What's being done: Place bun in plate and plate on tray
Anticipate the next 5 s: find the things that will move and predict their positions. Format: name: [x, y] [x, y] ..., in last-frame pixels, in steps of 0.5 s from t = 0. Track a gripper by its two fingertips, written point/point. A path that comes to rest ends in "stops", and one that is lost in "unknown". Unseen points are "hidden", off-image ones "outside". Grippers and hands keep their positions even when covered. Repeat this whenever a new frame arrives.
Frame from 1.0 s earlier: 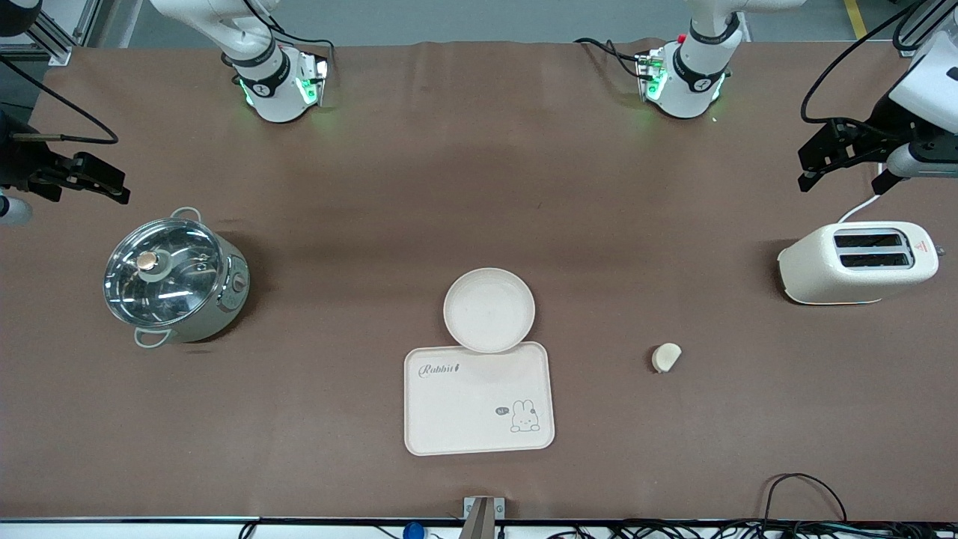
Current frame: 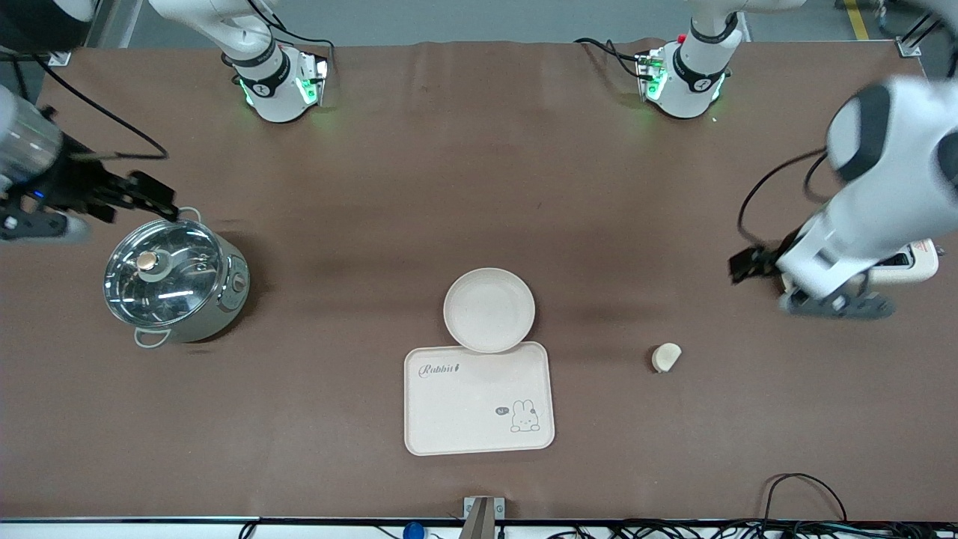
small white bun: [666, 356] [666, 356] [666, 356] [652, 358] [642, 356] hidden hidden hidden [507, 319] [506, 322] [501, 340]
round cream plate: [489, 310] [489, 310] [489, 310] [489, 310] [489, 310] [489, 310] [489, 314] [489, 319] [489, 319] [488, 317] [485, 339]
robot's left gripper: [731, 284]/[784, 287] [649, 346]/[690, 356] [653, 352]/[683, 362] [655, 355]/[660, 357] [627, 345]/[631, 346] [572, 322]/[575, 321] [528, 297]/[531, 297] [511, 302]/[522, 299] [498, 309]/[532, 302] [502, 311]/[542, 303] [552, 315]/[598, 309]
robot's right gripper: [119, 220]/[177, 219] [241, 292]/[287, 294] [358, 303]/[397, 308] [421, 295]/[455, 303] [435, 307]/[455, 312] [442, 308]/[455, 310] [446, 310]/[451, 311] [448, 311]/[450, 311] [448, 310]/[450, 311] [447, 309]/[448, 309] [439, 329]/[440, 329]

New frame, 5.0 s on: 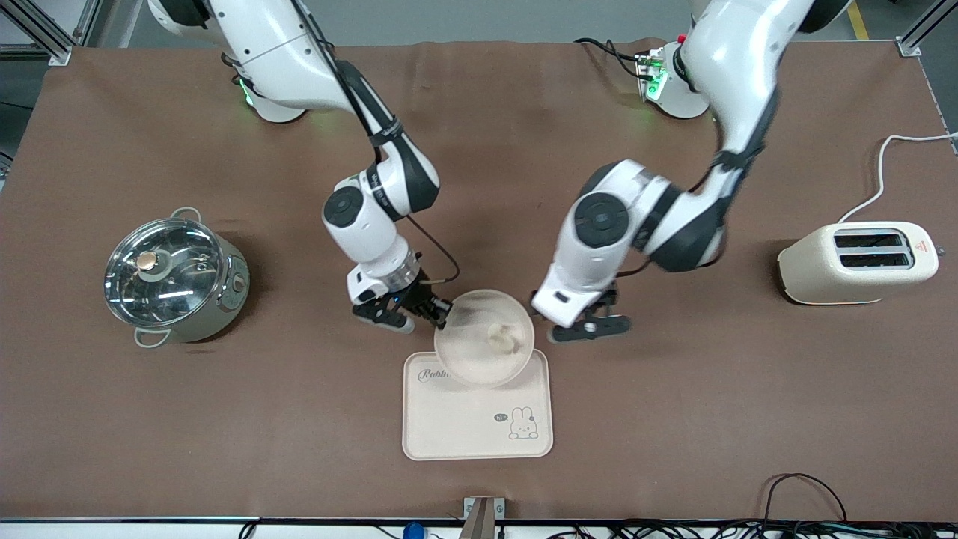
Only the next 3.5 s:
small white bun: [501, 338] [494, 378] [485, 406] stops
round cream plate: [485, 337] [478, 379] [470, 409] stops
robot's left gripper: [546, 315]/[592, 309] [658, 271]/[716, 267] [766, 200]/[831, 197] [779, 200]/[844, 198] [796, 179]/[862, 180] stops
robot's right gripper: [440, 326]/[442, 326] [422, 386]/[423, 387] [426, 394]/[428, 395] [410, 393]/[433, 401] [353, 369]/[390, 380] [173, 294]/[224, 300] [45, 218]/[104, 219] [34, 219]/[97, 219]

